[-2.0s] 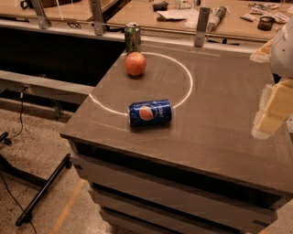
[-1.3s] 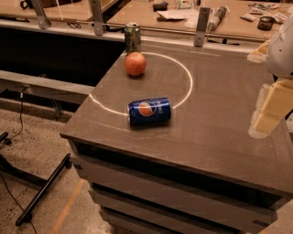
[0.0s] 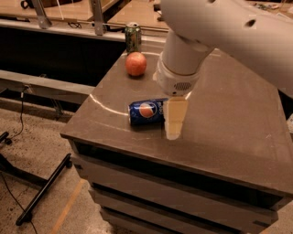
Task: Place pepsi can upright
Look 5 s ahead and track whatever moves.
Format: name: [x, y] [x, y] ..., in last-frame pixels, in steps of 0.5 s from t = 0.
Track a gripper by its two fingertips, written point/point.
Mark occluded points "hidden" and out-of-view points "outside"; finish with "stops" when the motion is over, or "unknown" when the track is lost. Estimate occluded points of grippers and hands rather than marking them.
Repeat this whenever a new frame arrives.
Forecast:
blue Pepsi can: [150, 112] [149, 112] [150, 113] [149, 111] [149, 112] [150, 112] [151, 112] [155, 108] [157, 101] [158, 97] [157, 96]
robot gripper: [172, 137]/[155, 77] [159, 137]/[146, 81] [147, 136]/[142, 82] [141, 138]/[138, 84] [138, 138]/[137, 88] [137, 136]/[136, 93] [137, 129]/[136, 101] [140, 123]/[140, 96] [142, 114]/[142, 88] [143, 107]/[142, 82] [144, 103]/[141, 80]

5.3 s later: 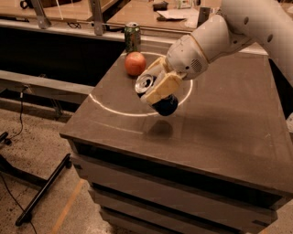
blue Pepsi can: [157, 96] [157, 101] [158, 103] [153, 104] [143, 106] [141, 111] [138, 114] [138, 113] [141, 112] [144, 111] [145, 112]
robot gripper: [144, 101]/[140, 78] [144, 104]/[140, 84] [144, 105]/[140, 85] [140, 107]/[136, 85] [132, 110]/[128, 85] [130, 113]/[126, 90] [128, 115]/[125, 92] [129, 114]/[126, 92] [132, 113]/[129, 90] [135, 112]/[132, 89] [137, 114]/[133, 90]

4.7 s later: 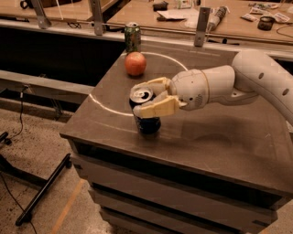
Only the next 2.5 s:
robot gripper: [136, 112]/[133, 89] [140, 120]/[133, 89] [148, 129]/[135, 87] [157, 132]/[140, 83] [168, 133]/[148, 74] [179, 134]/[156, 66]

